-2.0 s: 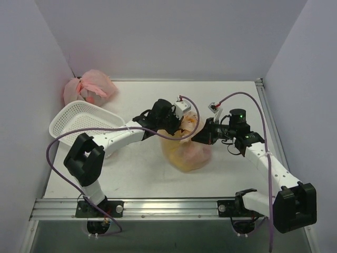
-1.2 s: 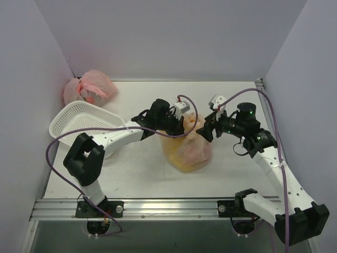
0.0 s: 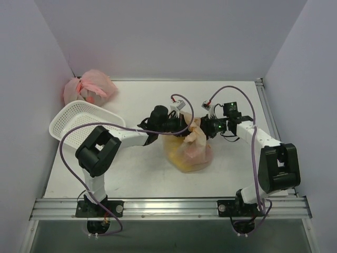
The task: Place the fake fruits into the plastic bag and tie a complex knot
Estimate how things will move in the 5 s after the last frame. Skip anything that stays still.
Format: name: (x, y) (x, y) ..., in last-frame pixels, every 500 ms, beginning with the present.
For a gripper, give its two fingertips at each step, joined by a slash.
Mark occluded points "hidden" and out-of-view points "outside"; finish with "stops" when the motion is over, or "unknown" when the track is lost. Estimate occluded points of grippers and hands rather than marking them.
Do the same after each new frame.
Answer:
orange plastic bag of fake fruits: (188, 146) (188, 145) (190, 150) (183, 149) (180, 153) (182, 155) (183, 155) (186, 157) (187, 152) (189, 155) (193, 157)
robot's left gripper: (194, 133)/(194, 133) (193, 134)/(193, 134) (195, 143)/(195, 143) (198, 131)/(198, 131) (198, 145)/(198, 145) (198, 147)/(198, 147) (199, 149)/(199, 149) (201, 146)/(201, 146) (206, 137)/(206, 137) (205, 144)/(205, 144) (205, 145)/(205, 145)
robot's right gripper: (193, 138)/(196, 136) (186, 136)/(191, 135) (183, 142)/(188, 141) (179, 129)/(182, 129) (184, 142)/(190, 141) (198, 144)/(200, 144) (194, 140)/(198, 139) (185, 141)/(191, 142) (186, 130)/(191, 133) (195, 141)/(205, 138) (204, 147)/(212, 144)

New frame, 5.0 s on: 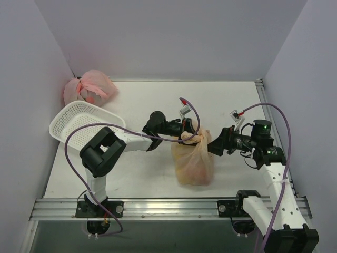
robot's left gripper: (205, 145)/(205, 145) (205, 145)/(205, 145) (205, 145)/(205, 145) (206, 147)/(206, 147) (206, 147)/(206, 147) (204, 148)/(204, 148) (206, 150)/(206, 150) (209, 152)/(209, 152) (207, 152)/(207, 152) stops
robot's right gripper: (204, 147)/(212, 144) (211, 148)/(215, 145) (215, 140)/(217, 139) (205, 146)/(208, 144) (203, 147)/(208, 144) (204, 150)/(208, 147) (202, 153)/(205, 148) (198, 147)/(200, 144) (201, 148)/(202, 147) (205, 150)/(208, 147) (206, 149)/(207, 149)

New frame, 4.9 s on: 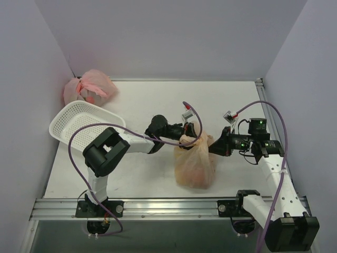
robot's left gripper: (206, 151)/(206, 151) (192, 139)/(192, 141) (170, 126)/(171, 135) (187, 137)/(187, 149) (187, 144)/(187, 144) (178, 142)/(178, 142) (171, 129)/(175, 145) (169, 129)/(171, 146) (188, 145)/(187, 158) (194, 156)/(194, 156) (196, 155)/(196, 155)
robot's right gripper: (206, 149)/(207, 149) (209, 148)/(210, 147) (211, 149)/(211, 148) (213, 152)/(214, 151) (215, 153)/(216, 152) (223, 153)/(224, 152) (223, 155)/(229, 145) (223, 158)/(227, 149) (218, 162)/(223, 150) (212, 161)/(216, 149) (208, 156)/(209, 152)

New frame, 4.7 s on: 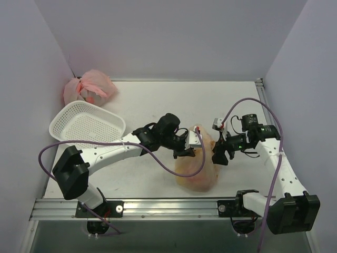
orange plastic bag of fake fruits: (197, 160) (197, 157) (196, 154) (192, 154) stops
robot's left gripper: (195, 155)/(195, 155) (190, 150)/(190, 150) (178, 143)/(178, 143) (175, 145)/(175, 145) (169, 149)/(169, 149) (170, 150)/(170, 150) (172, 151)/(172, 151) (172, 151)/(172, 151) (173, 152)/(173, 153) (169, 141)/(168, 149) (169, 143)/(169, 143)
robot's right gripper: (209, 161)/(212, 152) (210, 154)/(211, 153) (216, 147)/(216, 145) (214, 151)/(215, 149) (221, 154)/(222, 148) (213, 159)/(214, 148) (208, 153)/(209, 142) (208, 153)/(209, 143) (203, 150)/(203, 148) (206, 150)/(206, 148) (208, 148)/(208, 146)

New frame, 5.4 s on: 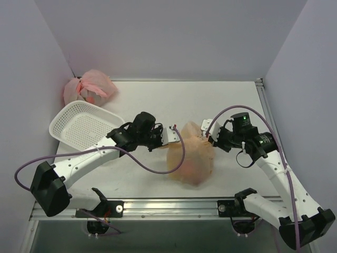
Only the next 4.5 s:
orange plastic bag of fake fruits: (191, 154) (192, 153) (193, 152) (194, 151) (191, 115) (185, 106) (180, 98) (178, 96) stops
robot's left gripper: (164, 142)/(164, 142) (159, 143)/(159, 143) (157, 142)/(157, 142) (158, 139)/(158, 139) (154, 108)/(154, 108) (146, 92)/(146, 92) (150, 92)/(150, 92) (136, 86)/(145, 91) (130, 79)/(143, 88) (118, 121)/(133, 129)
robot's right gripper: (212, 143)/(213, 141) (221, 144)/(222, 143) (227, 150)/(228, 149) (227, 149)/(229, 148) (226, 113)/(227, 112) (212, 92)/(213, 92) (209, 92)/(210, 92) (210, 92)/(222, 88) (220, 90)/(238, 83) (213, 142)/(230, 138)

